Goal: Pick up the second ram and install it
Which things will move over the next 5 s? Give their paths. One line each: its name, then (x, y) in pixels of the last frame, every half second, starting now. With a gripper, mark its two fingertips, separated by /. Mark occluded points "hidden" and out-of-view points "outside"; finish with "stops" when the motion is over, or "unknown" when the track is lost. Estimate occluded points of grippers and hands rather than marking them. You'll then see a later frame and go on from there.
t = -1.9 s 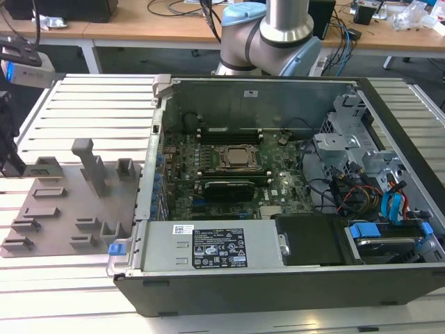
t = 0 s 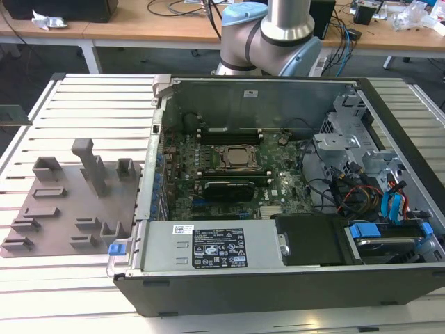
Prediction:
green RAM stick: (0, 115) (3, 115) (24, 115) (57, 115) (101, 115) (132, 115) (163, 115) (193, 114) (219, 112) (242, 111) (247, 110)
gripper: outside (9, 113)/(7, 116) (45, 113)/(44, 116) (79, 113)/(78, 116) (115, 113)/(115, 116) (147, 113)/(147, 115) (170, 113)/(170, 115) (202, 113)/(202, 115) (229, 112)/(229, 114) (247, 108)/(248, 110) (253, 110)/(253, 112)

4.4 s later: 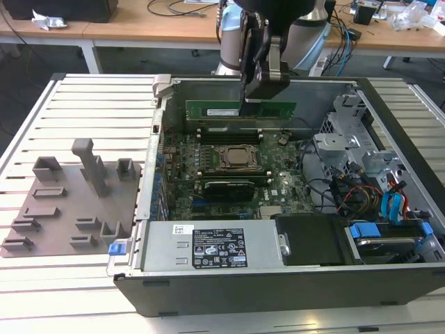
green RAM stick: (241, 111) (246, 110) (251, 105) (254, 96) (261, 98) (266, 101) (269, 105) (266, 113) (264, 118) (264, 121) (263, 125)
gripper: (247, 109)/(247, 111) (251, 109)/(252, 112) (256, 102)/(256, 104) (258, 95)/(259, 97) (265, 97)/(266, 98) (272, 99)/(273, 101) (273, 105)/(273, 106) (270, 112)/(270, 114) (268, 119)/(269, 120) stops

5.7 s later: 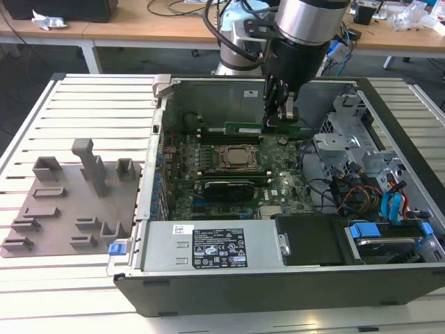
green RAM stick: (262, 129) (260, 137) (258, 145) (256, 153) (253, 157) (245, 159) (239, 166) (238, 167) (236, 169) stops
gripper: (266, 127)/(267, 129) (264, 137)/(264, 139) (262, 146)/(262, 147) (261, 153)/(261, 154) (256, 157)/(257, 159) (246, 158)/(246, 160) (242, 164)/(243, 165) (241, 166)/(242, 167) stops

